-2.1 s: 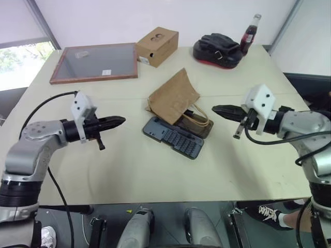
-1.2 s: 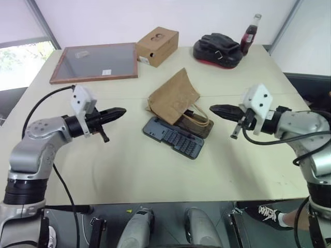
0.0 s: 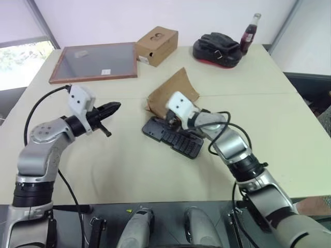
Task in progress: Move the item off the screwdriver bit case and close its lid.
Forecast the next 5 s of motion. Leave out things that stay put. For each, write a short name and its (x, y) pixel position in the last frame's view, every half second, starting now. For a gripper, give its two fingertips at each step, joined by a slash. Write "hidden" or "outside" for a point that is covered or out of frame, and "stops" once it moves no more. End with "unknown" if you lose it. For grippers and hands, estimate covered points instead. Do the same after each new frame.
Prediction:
brown paper bag: (173, 97) (173, 97) (173, 97) (173, 96) (189, 91) (259, 88) (268, 100) (277, 112) (275, 127) stops
left gripper: (121, 103)/(121, 104) (122, 104)/(122, 105) (123, 104)/(123, 105) (125, 103)/(125, 104) (126, 104)/(126, 105) (131, 104)/(131, 105) (139, 104)/(139, 105) (146, 103)/(146, 104) (151, 102)/(151, 103) (149, 103)/(149, 104) (152, 104)/(152, 105)
right gripper: (182, 105)/(169, 121) (186, 111)/(176, 122) (185, 115)/(180, 121) (187, 116)/(185, 118) (213, 100)/(212, 102) (294, 74)/(293, 75) (299, 85)/(298, 86) (304, 95)/(303, 97) (305, 111)/(302, 115) (308, 117)/(299, 130) (330, 115)/(324, 127)

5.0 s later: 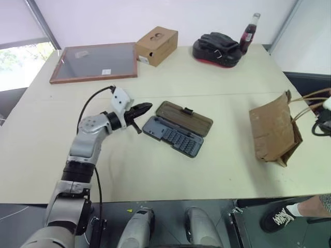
screwdriver bit case with hinged lid: (177, 129) (177, 129) (177, 129) (177, 129) (178, 132) (183, 145) (179, 145) (175, 145) (175, 145) (177, 147) (179, 149)
left gripper: (152, 104)/(152, 105) (151, 103)/(151, 104) (149, 102)/(149, 103) (146, 103)/(146, 104) (144, 104)/(144, 105) (143, 104)/(143, 105) (143, 105)/(143, 106) (142, 105)/(142, 106) (143, 105)/(143, 106) (144, 104)/(144, 105) (145, 103)/(145, 104)
right gripper: (330, 115)/(324, 127) outside (211, 90)/(209, 91) (203, 127)/(198, 119) (200, 133)/(198, 127) (195, 130)/(194, 128) (193, 130)/(192, 128) (191, 131)/(190, 129) (191, 133)/(190, 131) (194, 135)/(193, 134) (198, 138)/(197, 136)

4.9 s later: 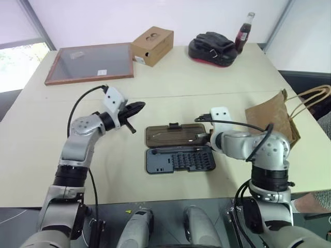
screwdriver bit case with hinged lid: (179, 149) (179, 149) (179, 149) (179, 149) (179, 149) (179, 149) (179, 149) (175, 148) (174, 147) (169, 143) (168, 139)
left gripper: (145, 103)/(145, 104) (146, 103)/(146, 104) (152, 112)/(152, 113) (151, 137)/(151, 138) (151, 162)/(151, 164) (152, 163)/(152, 165) (152, 163)/(152, 165) (152, 161)/(152, 163) (151, 141)/(151, 142) (131, 99)/(131, 101) (145, 120)/(145, 126)
right gripper: (197, 137)/(196, 135) (200, 142)/(200, 136) (202, 96)/(201, 95) (196, 99)/(192, 99) (189, 110)/(182, 112) (192, 127)/(185, 130) (191, 129)/(182, 131) (187, 127)/(184, 128) (187, 125)/(186, 126) (184, 122)/(184, 124) (184, 119)/(183, 121)

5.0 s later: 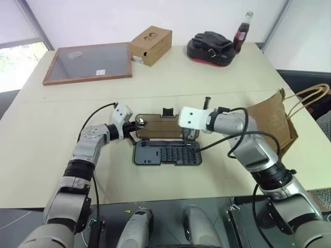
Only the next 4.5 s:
screwdriver bit case with hinged lid: (168, 139) (169, 143) (171, 143) (171, 155) stops
left gripper: (145, 120)/(145, 126) (148, 122)/(148, 123) (146, 121)/(146, 122) (143, 146)/(143, 147) (153, 129)/(153, 130) (167, 131)/(167, 132) (177, 137)/(177, 138) (178, 139)/(178, 140) (170, 131)/(170, 132) (154, 115)/(154, 116)
right gripper: (184, 119)/(183, 121) (189, 104)/(184, 127) (223, 102)/(212, 125) (235, 102)/(220, 122) (195, 130)/(191, 137) (172, 164)/(172, 167) (166, 168)/(166, 169) (168, 168)/(168, 169) (181, 161)/(181, 162) (204, 147)/(204, 148)

